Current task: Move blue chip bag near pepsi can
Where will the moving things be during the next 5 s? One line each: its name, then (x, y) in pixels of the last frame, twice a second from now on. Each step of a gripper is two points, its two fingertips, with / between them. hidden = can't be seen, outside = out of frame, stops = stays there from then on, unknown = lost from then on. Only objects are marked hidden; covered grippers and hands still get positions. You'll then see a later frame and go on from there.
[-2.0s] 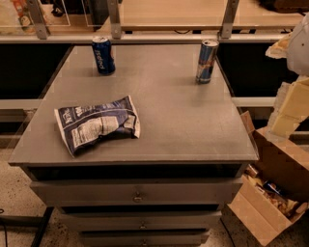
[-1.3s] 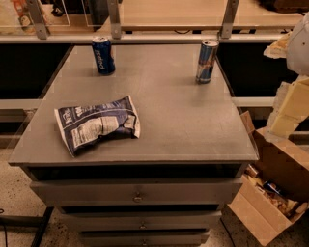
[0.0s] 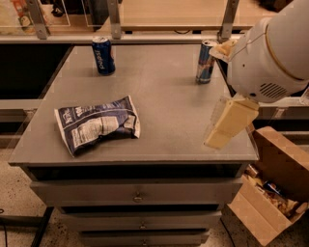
robot gripper with yellow fingers: (210, 146)/(211, 51) (190, 145)/(191, 56) (168, 148)/(173, 69) (153, 148)/(161, 79) (142, 143)/(154, 80) (132, 140)/(147, 80) (124, 138)/(139, 78) (117, 141)/(131, 82) (110, 142)/(122, 89) (103, 142)/(113, 97) (98, 135)/(106, 106)

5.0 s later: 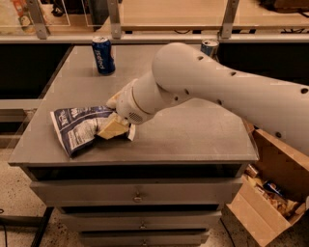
blue chip bag: (92, 127) (91, 123) (90, 119) (92, 112) (99, 96) (105, 88) (106, 83) (105, 83) (106, 84) (103, 90) (100, 95)
robot gripper with yellow fingers: (98, 135)/(106, 106) (98, 128)/(104, 105) (98, 121)/(103, 104) (101, 112)/(104, 98) (107, 97)/(110, 83) (112, 89)/(115, 76) (113, 84)/(115, 72) (112, 83)/(114, 69) (111, 84)/(115, 65) (113, 89)/(120, 57) (114, 94)/(124, 50)

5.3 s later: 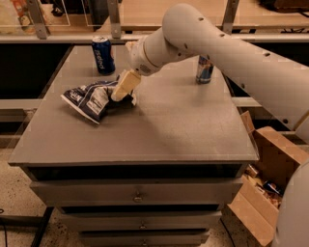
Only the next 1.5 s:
blue chip bag: (98, 99) (98, 97) (97, 93) (96, 87)
robot gripper with yellow fingers: (115, 97)/(127, 45) (112, 95)/(122, 50) (109, 89)/(117, 55) (108, 82)/(113, 61)

